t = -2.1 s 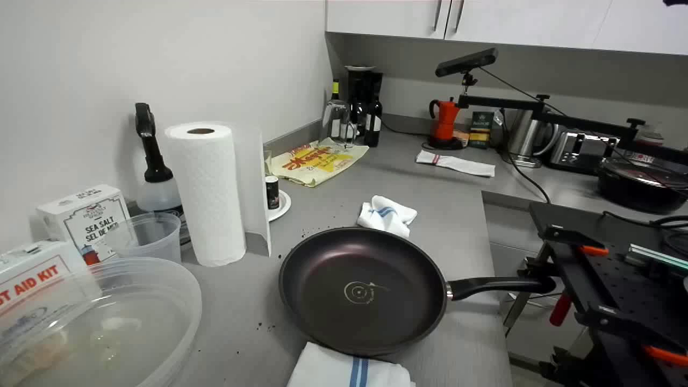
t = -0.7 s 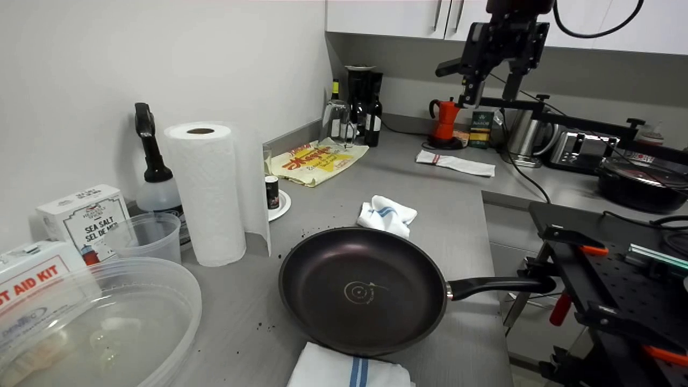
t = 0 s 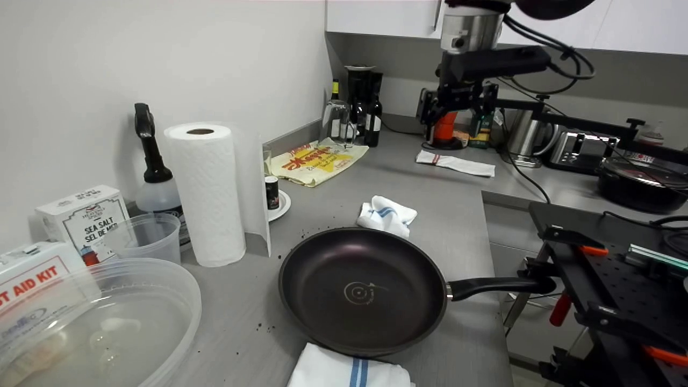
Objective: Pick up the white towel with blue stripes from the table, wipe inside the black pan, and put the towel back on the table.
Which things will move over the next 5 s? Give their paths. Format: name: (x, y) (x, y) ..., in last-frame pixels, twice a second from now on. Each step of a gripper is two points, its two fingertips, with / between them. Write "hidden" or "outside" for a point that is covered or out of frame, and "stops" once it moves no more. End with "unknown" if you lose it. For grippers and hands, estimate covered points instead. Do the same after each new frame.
gripper: (470, 135)/(430, 140) (439, 167)/(403, 173) (427, 192)/(394, 199) (421, 197)/(390, 204) (422, 196)/(390, 204) (423, 195)/(391, 202) (424, 192)/(394, 199) (421, 199)/(393, 204) (410, 209)/(383, 214) (402, 218)/(375, 223) (391, 222)/(377, 224)

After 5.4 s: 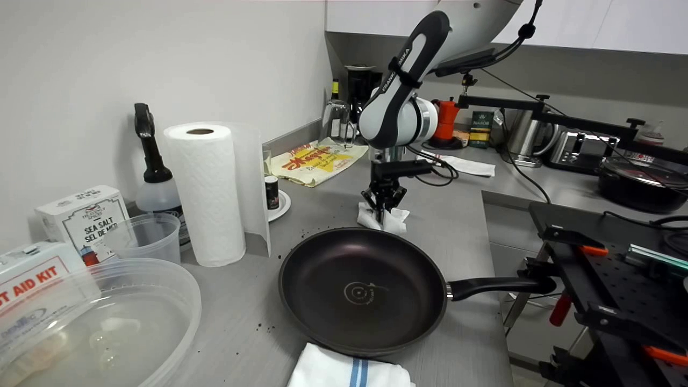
crumpled white towel with blue stripes: (383, 218) (381, 216) (369, 200) (359, 194) (370, 212) (380, 227) (384, 239) (384, 248) (381, 252) (380, 256) (378, 263)
gripper: (387, 222)/(383, 222) (386, 219)/(382, 219) (374, 200)/(370, 201) (363, 191)/(359, 192) (374, 210)/(370, 211) (384, 227)/(380, 229) (390, 236)/(386, 238) (389, 244)/(384, 247) (385, 249)/(381, 252) (385, 252)/(381, 254) (381, 260)/(377, 263)

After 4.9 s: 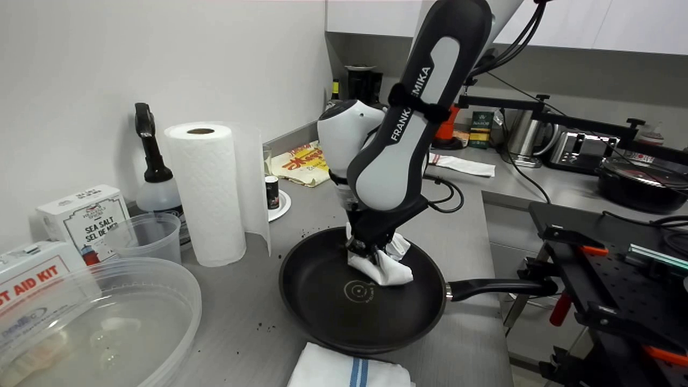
crumpled white towel with blue stripes: (380, 260) (371, 278) (365, 297) (365, 317) (365, 338) (365, 348) (367, 324) (375, 266) (384, 213) (394, 189) (391, 198)
black frying pan: (372, 289) (372, 290) (372, 293) (371, 298) (371, 304) stops
gripper: (382, 259)/(377, 262) (374, 272)/(370, 275) (367, 296)/(362, 300) (365, 325)/(359, 329) (366, 345)/(360, 350) (367, 359)/(360, 364) (360, 342)/(354, 346) (363, 277)/(357, 280) (392, 212)/(387, 213) (400, 188)/(396, 188) (396, 198)/(392, 198)

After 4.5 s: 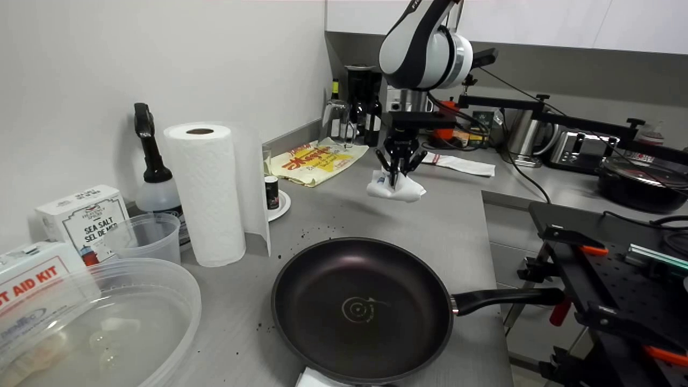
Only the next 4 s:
crumpled white towel with blue stripes: (394, 187) (391, 199) (391, 211) (390, 216) stops
gripper: (400, 188)/(395, 188) (396, 199)/(392, 199) (396, 211)/(392, 211) (393, 217)/(389, 217) (391, 223)/(387, 223) (398, 224)/(377, 225) (409, 213)/(376, 217) (434, 200)/(403, 214) (458, 198)/(432, 219)

